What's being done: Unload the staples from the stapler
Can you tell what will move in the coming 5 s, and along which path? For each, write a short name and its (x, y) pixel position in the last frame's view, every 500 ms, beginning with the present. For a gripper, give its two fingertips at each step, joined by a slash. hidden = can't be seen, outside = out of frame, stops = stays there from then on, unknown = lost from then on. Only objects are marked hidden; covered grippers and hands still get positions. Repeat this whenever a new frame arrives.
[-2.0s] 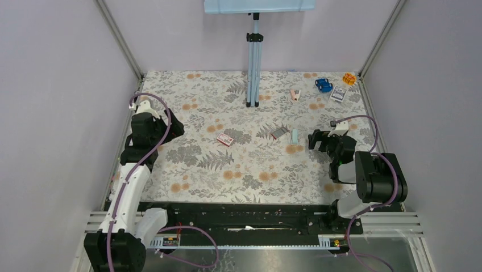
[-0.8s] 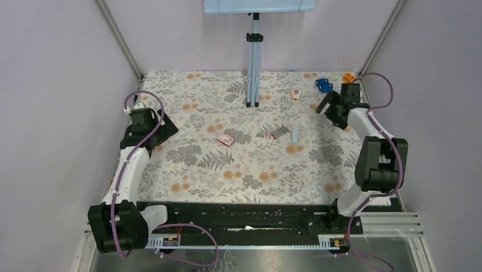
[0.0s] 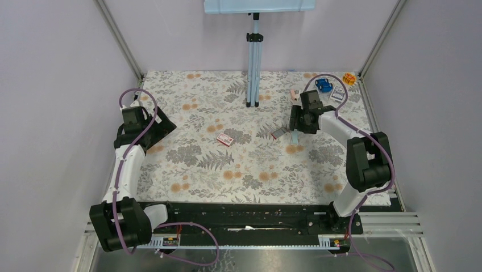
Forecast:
light blue stapler: (294, 136) (294, 136) hidden (256, 156) (256, 156) (257, 154) (257, 154) (257, 156) (258, 155) (263, 152) (267, 150)
robot's left gripper: (159, 139)/(175, 126) (159, 139)/(176, 126) (161, 138)/(177, 125) (203, 138)/(220, 133) (239, 152)/(251, 149) (246, 149)/(254, 146) (249, 149)/(254, 147) (252, 150)/(252, 150) (254, 151)/(254, 151) (250, 159)/(255, 158) (244, 161)/(252, 160)
robot's right gripper: (290, 130)/(304, 132) (292, 136)/(299, 137) (292, 130)/(296, 131) (255, 153)/(258, 150) (253, 158)/(256, 155) (258, 155)/(260, 152) (257, 154)/(260, 151) (257, 154)/(260, 151) (262, 153)/(265, 150) (266, 144)/(270, 142) (265, 141)/(269, 139)

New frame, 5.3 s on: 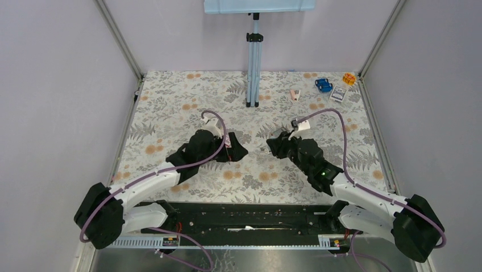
light blue stapler: (270, 148) (263, 147) (263, 153) (263, 155) (263, 151) (264, 146) stops
robot's left gripper: (230, 151)/(247, 151) (221, 145)/(239, 145) (219, 146)/(239, 146) (219, 146)/(238, 146) (219, 146)/(238, 145) (224, 139)/(243, 150) (248, 151)/(257, 173) (255, 142)/(265, 162) (260, 141)/(268, 158) (263, 143)/(268, 155) (263, 145)/(267, 152)
robot's right gripper: (268, 140)/(272, 139) (267, 138)/(271, 140) (270, 147)/(271, 151) (269, 150)/(269, 155) (273, 152)/(273, 157) (271, 138)/(272, 143) (270, 136)/(273, 140) (268, 140)/(270, 144) stops

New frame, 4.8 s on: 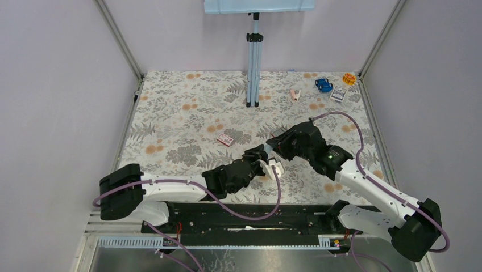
light blue stapler: (267, 149) (258, 140) (242, 130) (243, 139) (248, 142) stops
robot's left gripper: (264, 146)/(267, 152) (256, 147)/(259, 153) (242, 132)/(246, 137) (244, 142)/(245, 149) (248, 142)/(247, 150) stops
robot's right gripper: (268, 141)/(270, 145) (269, 131)/(278, 144) (285, 123)/(302, 127) (260, 142)/(274, 136) (255, 138)/(261, 138) (251, 141)/(255, 144) (251, 140)/(255, 144) (247, 141)/(252, 144) (245, 141)/(250, 144) (246, 143)/(251, 146) (250, 142)/(256, 144)

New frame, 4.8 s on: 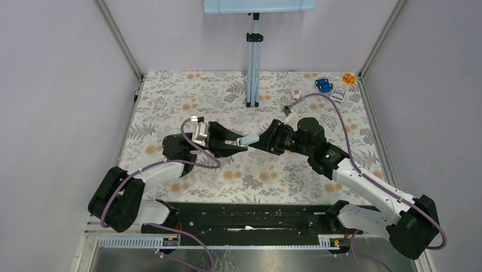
robot's left gripper: (249, 140)/(248, 148) (249, 140)/(248, 148) (253, 143)/(252, 150) (254, 140)/(253, 147) (250, 135)/(249, 143) (245, 141)/(244, 150) (246, 143)/(244, 152) (246, 143)/(244, 152) (248, 133)/(243, 162) (237, 117)/(242, 141) (212, 107)/(231, 115)
robot's right gripper: (249, 143)/(255, 145) (252, 138)/(258, 139) (273, 141)/(283, 146) (280, 142)/(292, 147) (259, 146)/(270, 132) (248, 154)/(249, 130) (246, 153)/(244, 134) (245, 148)/(244, 139) (245, 146)/(244, 142) (251, 128)/(253, 124) (275, 103)/(279, 102)

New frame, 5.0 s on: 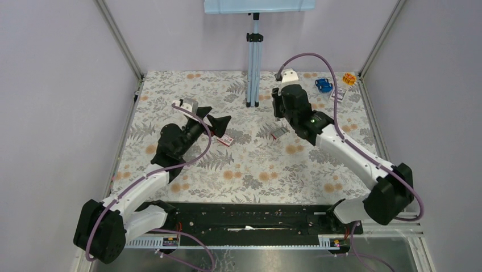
light blue stapler: hidden (281, 109) (263, 117) (258, 123) stops
robot's right gripper: (275, 103)/(280, 102) (282, 100)/(286, 100) (260, 109)/(264, 109) (256, 114)/(260, 114) (260, 114)/(264, 114) (259, 113)/(265, 113) (265, 111)/(274, 111) (297, 89)/(305, 92) (300, 90)/(306, 94) (296, 90)/(302, 95) (300, 94)/(300, 94)

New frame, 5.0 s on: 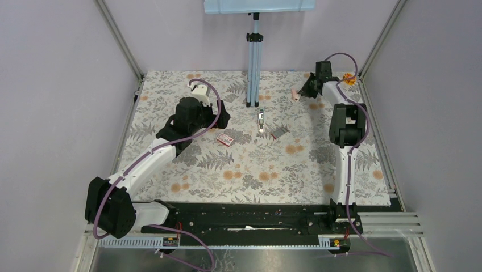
pink stapler: (296, 95) (299, 97) (270, 107) (252, 114) (251, 117) (251, 121) (250, 129) stops
robot's left gripper: (210, 113)/(229, 116) (215, 110)/(234, 112) (229, 103)/(241, 104) (238, 106)/(247, 107) (248, 110)/(252, 111) (252, 113)/(254, 115) (249, 127)/(251, 131) stops
robot's right gripper: (300, 94)/(300, 94) (305, 95)/(305, 95) (260, 113)/(260, 113) (256, 111)/(256, 111) (256, 111)/(256, 111) (255, 112)/(259, 113) (261, 109)/(267, 110) (253, 119)/(257, 120) (253, 119)/(259, 119) (254, 121)/(258, 121) (253, 124)/(257, 124)

